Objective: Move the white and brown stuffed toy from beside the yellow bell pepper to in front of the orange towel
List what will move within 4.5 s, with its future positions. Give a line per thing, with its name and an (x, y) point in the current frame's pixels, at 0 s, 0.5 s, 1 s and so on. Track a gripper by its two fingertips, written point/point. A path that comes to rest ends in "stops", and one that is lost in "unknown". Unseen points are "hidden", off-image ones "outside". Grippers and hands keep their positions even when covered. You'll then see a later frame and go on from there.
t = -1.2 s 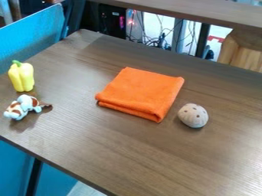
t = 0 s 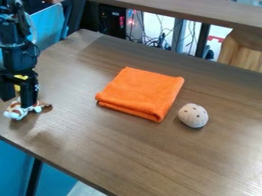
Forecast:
white and brown stuffed toy: (24, 107) (24, 107) (25, 99) (49, 81) (77, 85) (90, 115) (103, 145) (103, 140) (104, 144) (104, 144)
black robot gripper: (8, 100)/(28, 107) (10, 106)/(28, 114) (13, 101)/(29, 109) (36, 83)/(53, 91) (64, 85)/(80, 95) (78, 115)/(91, 127) (92, 145)/(102, 160) (78, 127)/(94, 145) (21, 67)/(44, 77) outside

